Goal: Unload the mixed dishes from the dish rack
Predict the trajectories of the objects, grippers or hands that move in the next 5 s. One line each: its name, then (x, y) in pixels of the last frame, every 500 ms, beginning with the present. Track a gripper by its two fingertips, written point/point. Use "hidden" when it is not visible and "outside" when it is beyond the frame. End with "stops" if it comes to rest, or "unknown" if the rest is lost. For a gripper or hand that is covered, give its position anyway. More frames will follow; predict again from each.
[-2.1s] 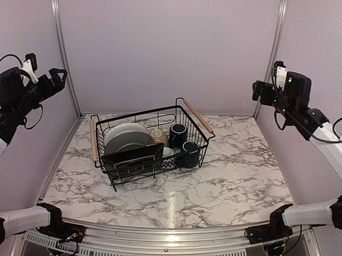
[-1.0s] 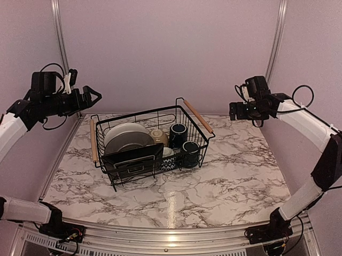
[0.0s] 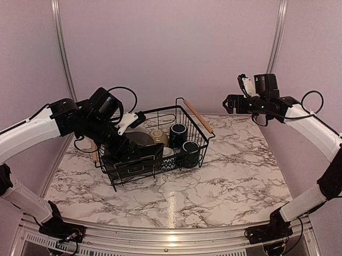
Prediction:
square floral plate: (133, 162) (133, 162) (133, 162) (134, 161) (134, 160) (134, 151) (133, 133) (135, 109) (160, 104) (170, 109) (172, 103)
robot's left gripper: (128, 145)/(141, 157) (132, 149)/(139, 159) (135, 151)/(140, 159) (137, 155)/(140, 161) (140, 157)/(141, 160) (138, 151)/(139, 154) (138, 131)/(139, 134) (135, 109)/(137, 113) (159, 106)/(160, 110) (170, 119)/(171, 123) (175, 116)/(176, 119)
robot's right gripper: (223, 104)/(241, 104) (223, 106)/(241, 106) (223, 106)/(241, 106) (224, 105)/(242, 106) (224, 105)/(242, 105) (224, 105)/(242, 105) (226, 104)/(245, 105) (229, 93)/(247, 101) (216, 79)/(227, 94) (188, 83)/(197, 99) (184, 98)/(191, 108)

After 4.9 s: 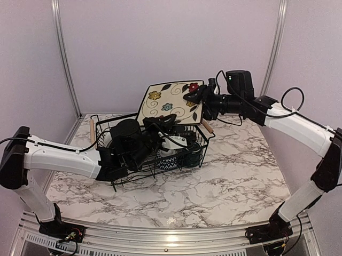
square floral plate: (172, 103) (173, 102) (167, 102) (169, 108) (169, 112) (192, 97) (240, 115) (248, 124) (242, 134) (237, 136) (236, 135)
robot's left gripper: (175, 115)/(176, 119) (176, 114)/(177, 118) (171, 115)/(172, 118) (174, 119)/(174, 122) (172, 112)/(174, 125) (150, 79)/(170, 107) (107, 77)/(130, 87) (104, 90)/(125, 91) (109, 98)/(128, 97) (113, 103)/(132, 101) (113, 112)/(133, 111)
robot's right gripper: (184, 97)/(191, 108) (186, 96)/(193, 107) (187, 92)/(195, 106) (185, 102)/(189, 108) (188, 110)/(188, 111) (210, 98)/(211, 99) (254, 119)/(254, 120) (264, 126)/(264, 127) (256, 139)/(256, 139) (248, 138)/(249, 139) (247, 133)/(253, 143)

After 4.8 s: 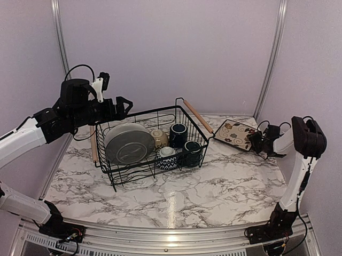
grey reindeer plate: (130, 148) (130, 148) (130, 148) (130, 148) (130, 148) (131, 149) (131, 147) (132, 137) (140, 119) (158, 105) (158, 105)
robot's left gripper: (112, 106)/(132, 104) (115, 113)/(134, 114) (122, 116)/(136, 120) (126, 131)/(136, 137) (128, 138)/(135, 142) (133, 141)/(136, 143) (136, 137)/(136, 137) (136, 129)/(137, 129) (140, 102)/(140, 102) (164, 107)/(165, 108) (168, 111)/(169, 112)
robot's right gripper: (247, 135)/(249, 141) (252, 131)/(263, 143) (249, 132)/(264, 140) (248, 117)/(262, 124) (246, 114)/(259, 121) (246, 114)/(259, 121) (246, 114)/(258, 122) (246, 114)/(258, 123) (248, 106)/(259, 116) (225, 83)/(235, 95) (188, 91)/(198, 103)

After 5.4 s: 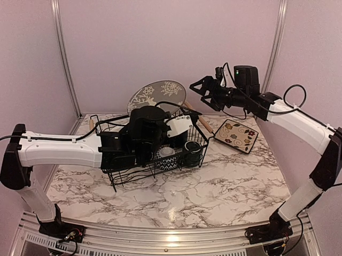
grey reindeer plate: (157, 101) (159, 107) (158, 108) (157, 109) (167, 107) (200, 102) (233, 109) (239, 130) (239, 134) stops
robot's left gripper: (168, 114)/(169, 115) (171, 120)/(171, 121) (170, 121)/(170, 122) (169, 121)/(170, 126) (151, 99)/(169, 124) (119, 83)/(144, 96) (116, 94)/(140, 101) stops
robot's right gripper: (190, 87)/(201, 99) (177, 94)/(185, 102) (173, 98)/(177, 104) (174, 107)/(174, 108) (177, 104)/(177, 104) (219, 95)/(219, 95) (254, 116)/(254, 117) (255, 137)/(255, 137) (251, 136)/(251, 136) (249, 135)/(249, 136) (248, 134)/(251, 142)

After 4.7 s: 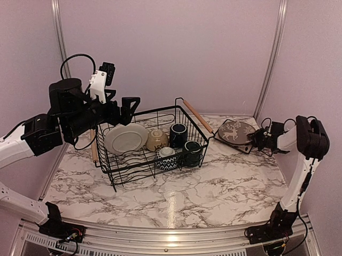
robot's left gripper: (115, 93)/(139, 100) (116, 94)/(140, 101) (119, 97)/(143, 104) (119, 96)/(143, 104) (116, 98)/(139, 105) (105, 100)/(125, 102) (115, 117)/(130, 121) (119, 130)/(129, 135) (124, 131)/(130, 135) (128, 133)/(130, 135) (128, 133)/(129, 133)
robot's right gripper: (248, 135)/(249, 138) (249, 133)/(254, 142) (250, 136)/(258, 145) (248, 134)/(257, 142) (247, 134)/(257, 142) (252, 125)/(266, 134) (253, 117)/(265, 126) (254, 113)/(265, 120) stops

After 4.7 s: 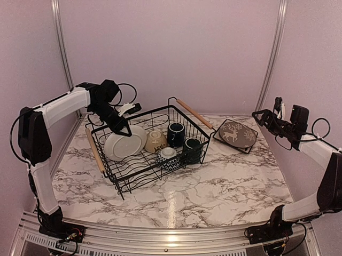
white plate with black stripes: (125, 143) (125, 128) (124, 113) (147, 114) (163, 116) (163, 117) (162, 118) (160, 117) (195, 109) (237, 111) (244, 131)
robot's left gripper: (129, 134)/(130, 135) (127, 130)/(128, 131) (125, 105)/(126, 106) (147, 113)/(148, 116) (172, 127)/(173, 129) (171, 127)/(172, 130) (171, 131)/(172, 133) (165, 115)/(173, 136) (144, 95)/(164, 121) (128, 84)/(147, 99) (131, 87)/(148, 100)
robot's right gripper: (253, 114)/(262, 121) (252, 114)/(262, 121) (253, 114)/(263, 123) (242, 95)/(253, 104) (203, 90)/(213, 101) (177, 105)/(185, 112) (177, 109)/(178, 110) (176, 110)/(176, 111) (201, 102)/(201, 103) (258, 108)/(259, 109) (258, 134)/(258, 136)

